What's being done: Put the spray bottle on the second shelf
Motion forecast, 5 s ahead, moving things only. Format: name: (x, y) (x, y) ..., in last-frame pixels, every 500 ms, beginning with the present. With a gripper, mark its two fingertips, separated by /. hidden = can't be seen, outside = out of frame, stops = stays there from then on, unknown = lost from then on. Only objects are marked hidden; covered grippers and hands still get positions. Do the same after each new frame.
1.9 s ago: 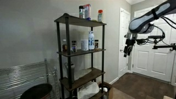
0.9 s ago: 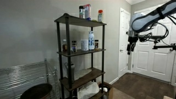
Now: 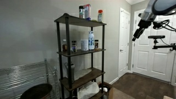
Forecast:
gripper: (137, 38)/(133, 41) (133, 31)/(130, 32) (132, 25)/(129, 27) (133, 25)/(129, 27) (128, 19)/(124, 20) (117, 8)/(113, 8) (103, 7)/(98, 5) (96, 7)/(90, 5) (90, 6)/(83, 4) (89, 7)/(82, 4) (91, 9)/(84, 7)

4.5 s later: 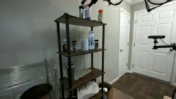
spice bottle with black cap: (82, 12) (82, 12) (82, 12) (81, 12) (81, 12) (80, 12) (80, 11) (84, 4) (90, 7) (95, 15) (98, 21)
gripper: (89, 7)/(82, 4) (91, 9)/(84, 7) (89, 8)/(82, 6) (86, 9)/(79, 7) (84, 11)/(77, 9) (82, 12)/(77, 10) (82, 11)/(77, 10) (86, 2)/outside (91, 5)/(87, 3) (95, 12)/(92, 12) (98, 21)/(94, 21)

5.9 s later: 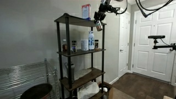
spice bottle with black cap: (98, 25) (99, 25) (99, 26) (100, 32) (101, 37) (99, 38) (99, 38) (99, 37) (98, 38) (93, 39) (88, 41)
gripper: (99, 24)/(95, 24) (99, 24)/(95, 24) (99, 24)/(95, 24) (101, 30)/(97, 30) (103, 37)/(99, 37) (100, 36)/(96, 36) (101, 35)/(97, 35) (101, 35)/(97, 35) (100, 35)/(96, 36) (93, 38)/(89, 38) (89, 39)/(85, 39)

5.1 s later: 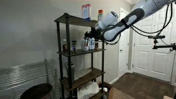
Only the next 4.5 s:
spice bottle with black cap: (87, 41) (84, 42) (82, 43) (81, 45) (81, 46) stops
gripper: (89, 39)/(84, 39) (85, 39)/(81, 39) (83, 41)/(79, 40) (83, 42)/(79, 42) (82, 44)/(78, 44) (83, 45)/(79, 45) (85, 44)/(78, 44) (86, 42)/(80, 42) (92, 43)/(86, 43) (94, 44)/(88, 44)

